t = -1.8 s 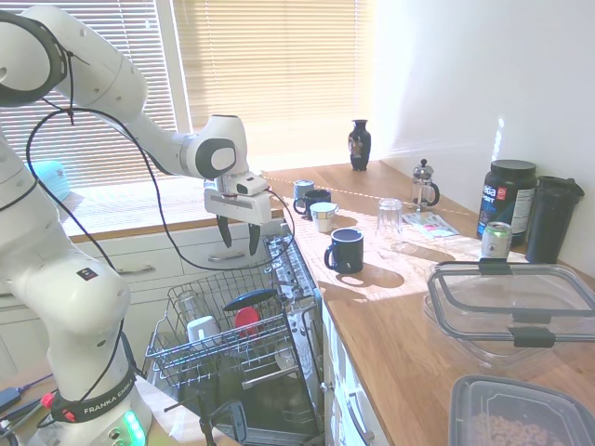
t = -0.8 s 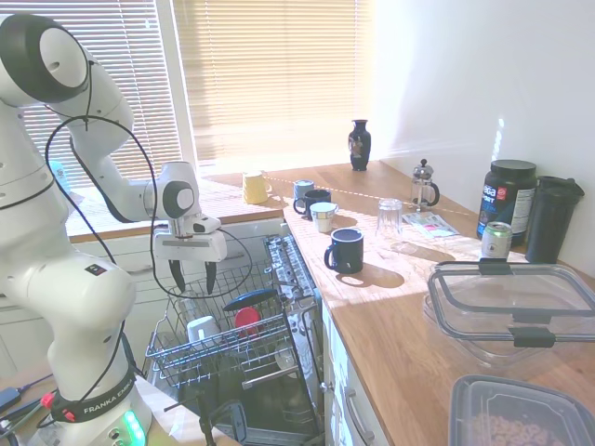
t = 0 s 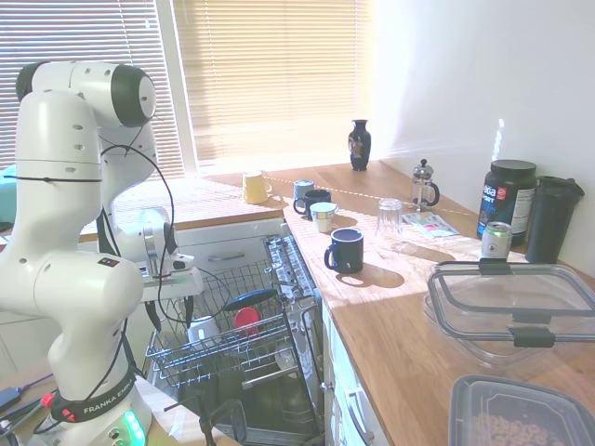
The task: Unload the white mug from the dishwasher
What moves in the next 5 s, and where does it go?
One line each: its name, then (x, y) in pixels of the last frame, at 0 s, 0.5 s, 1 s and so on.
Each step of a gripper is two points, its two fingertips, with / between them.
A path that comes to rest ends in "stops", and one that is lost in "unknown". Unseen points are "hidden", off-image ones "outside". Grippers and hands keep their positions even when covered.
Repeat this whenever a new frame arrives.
white mug: (204, 333) (204, 333) (204, 333) (204, 333) (204, 333) (204, 333) (204, 333) (204, 333) (204, 329) (203, 317) (206, 298)
gripper: (189, 324)/(162, 328) (196, 336)/(170, 341) (202, 337)/(177, 343) (210, 327)/(184, 334) (219, 330)/(194, 338) (222, 341)/(197, 350) (215, 344)/(198, 350) (211, 345)/(205, 347) (207, 345)/(206, 345) (203, 331)/(202, 332) (206, 315)/(205, 315)

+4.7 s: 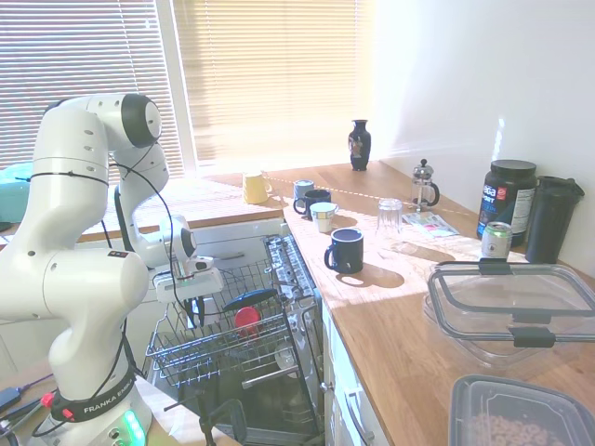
white mug: (202, 311) (209, 290) (216, 268) (209, 242) (202, 209) (200, 203) (198, 204) stops
gripper: (201, 324)/(200, 324) (209, 304)/(208, 304) (215, 280)/(214, 280) (206, 252)/(205, 252) (198, 217)/(197, 217) (197, 203)/(196, 203) (191, 208)/(190, 208) (195, 212)/(194, 212) (196, 217)/(195, 217) stops

